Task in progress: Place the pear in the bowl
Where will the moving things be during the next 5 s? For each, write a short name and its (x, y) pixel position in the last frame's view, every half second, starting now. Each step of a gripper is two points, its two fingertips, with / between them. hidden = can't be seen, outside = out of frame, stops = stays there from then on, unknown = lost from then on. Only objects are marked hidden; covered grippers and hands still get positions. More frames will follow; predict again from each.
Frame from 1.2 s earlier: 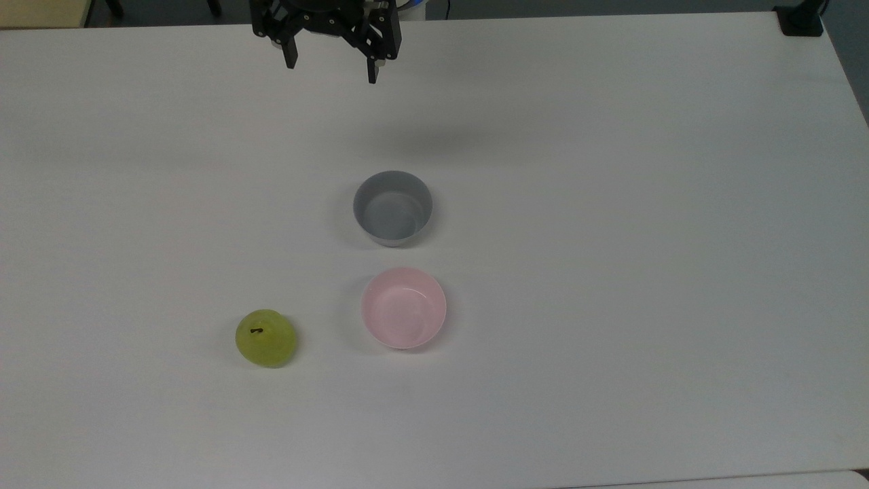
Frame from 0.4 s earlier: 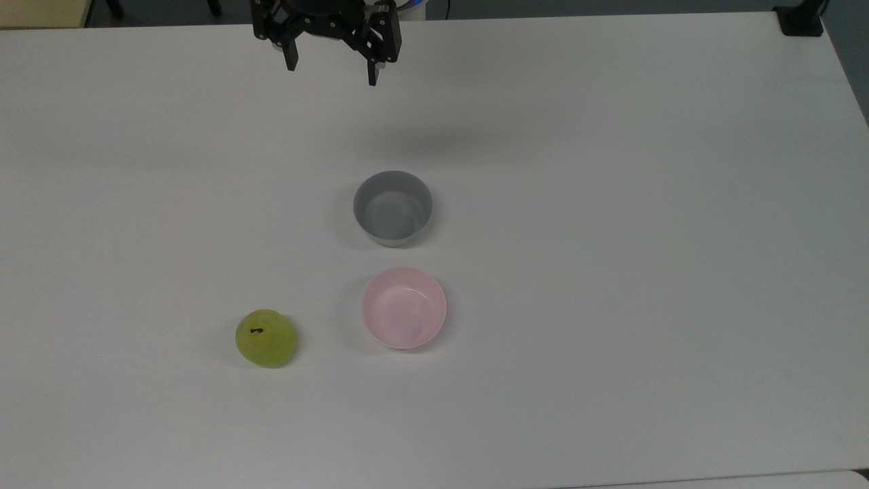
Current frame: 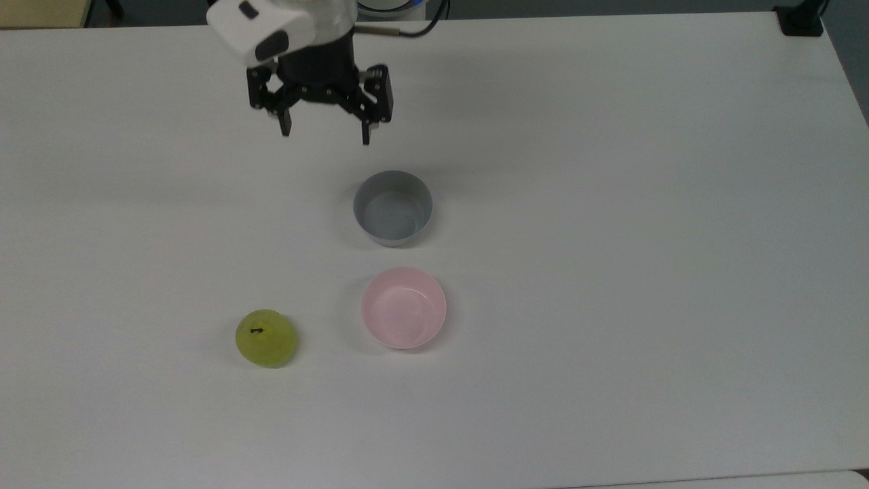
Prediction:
green pear: (266, 338) (266, 338) (266, 338) (266, 338) (258, 339) (256, 326) (293, 285) (377, 278) (384, 287) (398, 296) (409, 297)
gripper: (290, 130)/(362, 137) (259, 209)/(327, 218) (223, 277)/(290, 288) (222, 322)/(287, 332) (231, 337)/(283, 345) (216, 327)/(272, 336) (266, 280)/(322, 285) (348, 274)/(403, 278) (355, 287)/(407, 290) (369, 296)/(421, 298) (363, 293)/(427, 296)

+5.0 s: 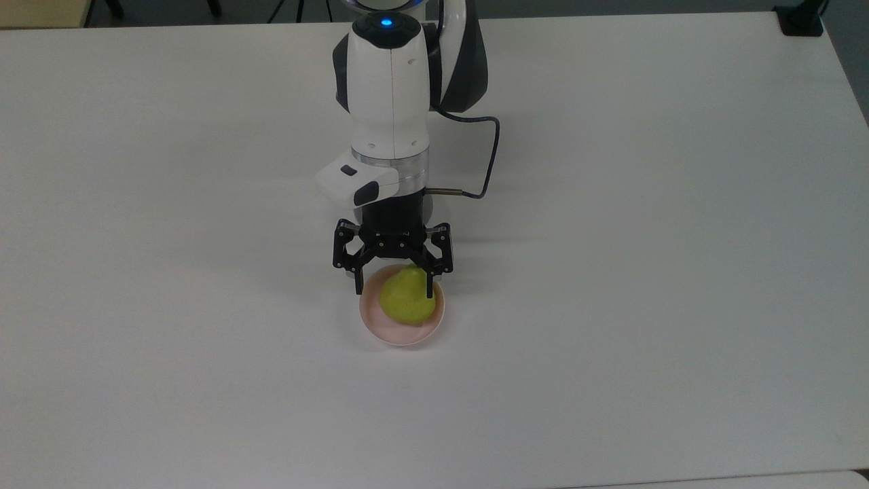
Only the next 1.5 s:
gripper: (363, 294)/(427, 296) (361, 293)/(428, 296) (346, 227)/(417, 233) (327, 128)/(398, 134)

